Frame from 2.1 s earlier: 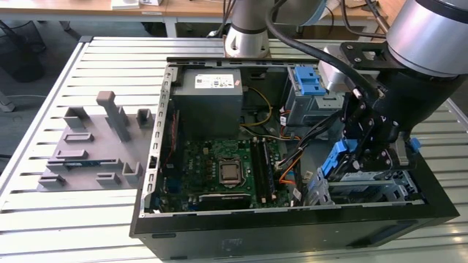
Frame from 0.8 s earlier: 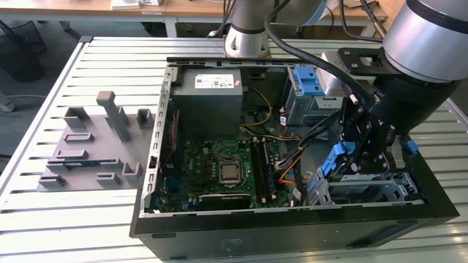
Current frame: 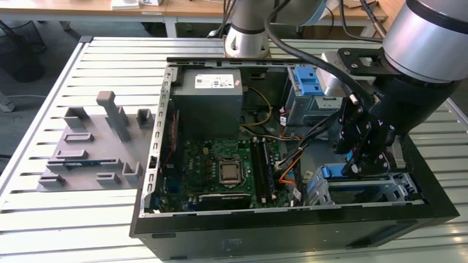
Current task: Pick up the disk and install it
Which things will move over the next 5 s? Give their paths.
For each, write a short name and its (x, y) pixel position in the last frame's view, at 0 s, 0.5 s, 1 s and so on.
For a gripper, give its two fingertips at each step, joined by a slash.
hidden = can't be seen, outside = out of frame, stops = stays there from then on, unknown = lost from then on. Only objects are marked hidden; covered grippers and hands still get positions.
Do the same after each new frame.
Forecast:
gripper: (343, 155)/(349, 171) (342, 153)/(350, 173) (343, 156)/(349, 171) (345, 161)/(347, 166) (346, 163)/(346, 163) (346, 163)/(346, 163) (346, 163)/(346, 163) (347, 163)/(347, 163) (353, 163)/(353, 163) (356, 163)/(356, 163) (359, 162)/(359, 163)

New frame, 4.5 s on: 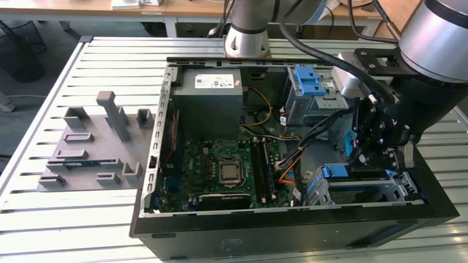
gripper: (356, 163)/(356, 163) (359, 162)/(359, 163) (360, 162)/(360, 162) (361, 161)/(361, 162) (363, 161)/(363, 161) (368, 161)/(368, 161) (372, 160)/(372, 161) (373, 160)/(373, 160) (373, 159)/(373, 159) stops

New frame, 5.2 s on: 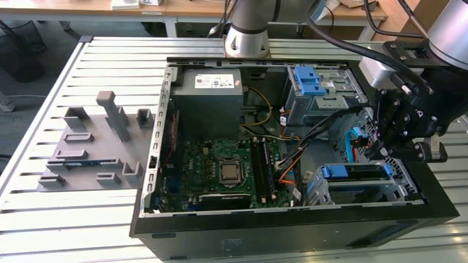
gripper: (376, 156)/(376, 156) (377, 154)/(377, 155) (377, 153)/(377, 153) (377, 153)/(378, 153) (377, 151)/(377, 152) (377, 151)/(377, 151) (377, 150)/(377, 151) (376, 149)/(378, 153) stops

